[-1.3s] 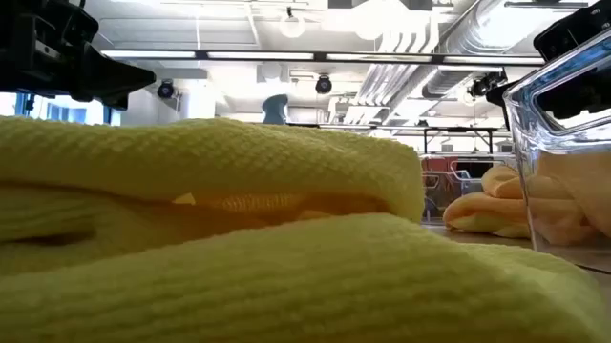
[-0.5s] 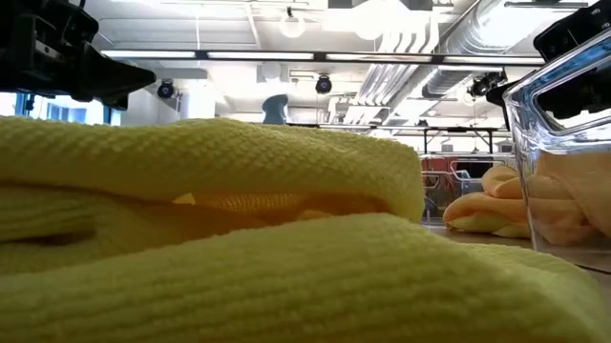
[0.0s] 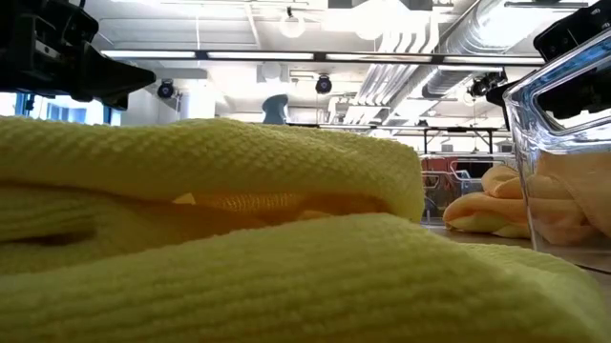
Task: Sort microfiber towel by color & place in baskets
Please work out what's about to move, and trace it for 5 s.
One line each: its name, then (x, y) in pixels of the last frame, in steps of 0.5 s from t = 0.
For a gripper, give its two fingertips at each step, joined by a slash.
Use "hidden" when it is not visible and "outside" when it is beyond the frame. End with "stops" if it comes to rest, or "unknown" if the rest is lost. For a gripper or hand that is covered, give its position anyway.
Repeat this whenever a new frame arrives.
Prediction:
robot's right gripper: (489, 97)/(489, 97) (489, 97)/(489, 97) (489, 97)/(489, 97) (489, 97)/(489, 97) (489, 97)/(489, 97) (489, 97)/(489, 97) (489, 97)/(489, 97) (480, 67)/(480, 67) (471, 58)/(471, 58) (516, 90)/(516, 90) (548, 124)/(569, 125)

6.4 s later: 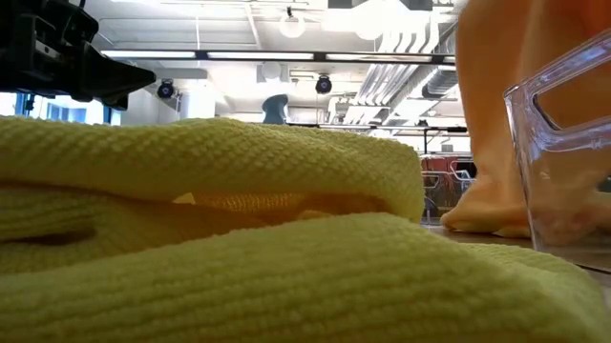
orange microfiber towel: (537, 116) (542, 109) (574, 90) (590, 55) hidden hidden hidden (587, 229) stops

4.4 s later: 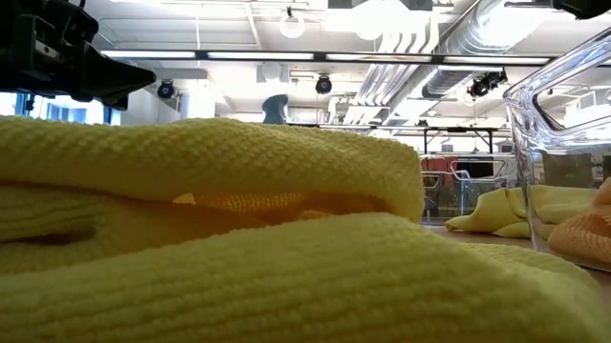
robot's left gripper: (154, 79)/(154, 79) (154, 78)/(154, 78) (154, 78)/(154, 78) (154, 78)/(154, 78) (154, 78)/(154, 78) (156, 79)/(155, 78) (160, 83)/(152, 74) (165, 104)/(163, 95) (193, 103)/(196, 97) (172, 141)/(181, 142) (162, 190)/(173, 190)
robot's right gripper: outside outside outside outside outside outside outside outside (573, 78)/(573, 78) (497, 74)/(497, 74) (489, 90)/(489, 90)

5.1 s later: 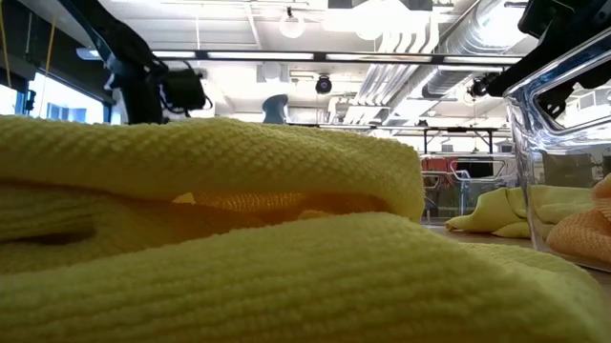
yellow microfiber towel: hidden hidden (237, 122) (314, 96) (368, 73) (381, 73) (395, 72) (414, 81) (441, 108) (440, 182) (441, 190)
robot's left gripper: (160, 197)/(170, 198) (173, 179)/(174, 179) (241, 75)/(241, 75) (331, 44)/(331, 44) (371, 21)/(371, 21) (372, 19)/(372, 18) (352, 34)/(357, 27) (269, 44)/(271, 36) (210, 50)/(207, 40) (203, 50)/(200, 41) (197, 73)/(195, 63)
robot's right gripper: (489, 90)/(489, 90) (485, 91)/(485, 91) (447, 74)/(446, 83) (396, 37)/(401, 50) (366, 60)/(374, 65) (366, 68)/(368, 69) (383, 71)/(383, 71) (409, 58)/(409, 58) (440, 105)/(440, 105) (437, 178)/(438, 178) (421, 169)/(435, 170)

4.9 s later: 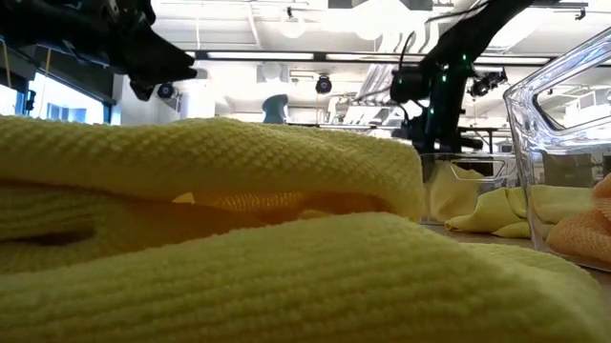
yellow microfiber towel: (441, 190) (441, 193) (445, 203) (445, 204) (447, 205) (454, 204) (459, 204) stops
clear plastic basket: (458, 190) (458, 190) (458, 190) (452, 189) (453, 189) (463, 189) (472, 190) stops
robot's left gripper: (196, 74)/(194, 64) (198, 67)/(196, 57) (197, 66)/(194, 54) (196, 61)/(193, 49) (195, 59)/(192, 48) (195, 59)/(192, 48) (195, 61)/(192, 49) (195, 61)/(192, 49) (195, 61)/(192, 49) (195, 62)/(192, 50) (194, 65)/(190, 56)
robot's right gripper: (423, 180)/(435, 181) (414, 159)/(425, 160) (429, 209)/(430, 209) (434, 185)/(435, 185) (444, 166)/(445, 166) (483, 181)/(484, 180) (490, 179)/(491, 178) (480, 133)/(482, 133) (487, 104)/(488, 104) (377, 61)/(378, 65) (298, 115)/(305, 121)

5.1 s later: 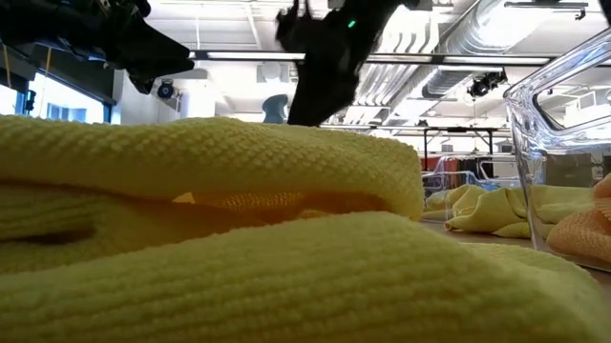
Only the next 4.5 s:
yellow microfiber towel: hidden hidden (348, 105) (369, 111) (403, 122) (437, 132) (448, 154) (446, 181) (452, 192) (454, 190)
robot's right gripper: (291, 133)/(298, 137) (282, 193)/(285, 193) (317, 93)/(317, 93) (424, 30)/(424, 31) (462, 15)/(462, 15) (456, 45)/(456, 45) (436, 112)/(436, 112) (435, 168)/(435, 168) (455, 196)/(455, 196) (445, 179)/(450, 179)

